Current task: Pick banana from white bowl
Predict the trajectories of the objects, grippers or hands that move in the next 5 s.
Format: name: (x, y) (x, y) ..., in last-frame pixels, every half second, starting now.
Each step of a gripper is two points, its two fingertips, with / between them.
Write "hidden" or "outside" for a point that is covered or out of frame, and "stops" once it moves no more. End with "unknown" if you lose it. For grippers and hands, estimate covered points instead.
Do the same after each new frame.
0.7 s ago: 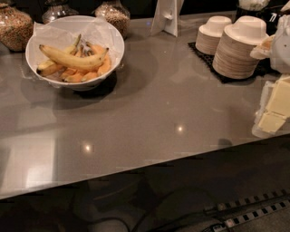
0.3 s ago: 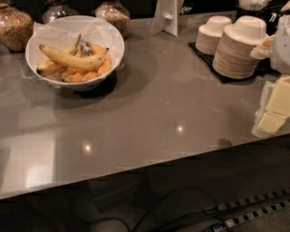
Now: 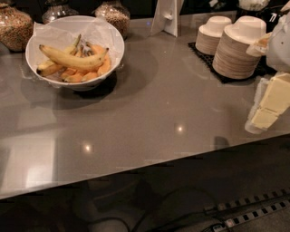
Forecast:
robot gripper with yellow fingers: (256, 130)/(250, 127) (216, 110)/(210, 106) (171, 89)/(166, 86) (139, 76)/(135, 73) (131, 77)/(128, 75) (116, 76)/(113, 73) (94, 69)/(92, 65) (77, 61)/(75, 57) (76, 60)/(73, 55) (76, 66)/(74, 57) (77, 67)/(75, 57)

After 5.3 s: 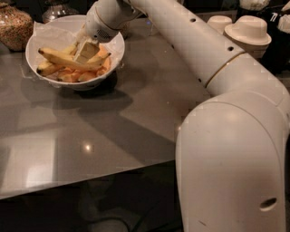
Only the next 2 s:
robot gripper with yellow fingers: (78, 63)/(76, 56) (81, 66)/(79, 58) (81, 68)/(80, 60) (79, 70)/(78, 61) (77, 72)/(76, 62)

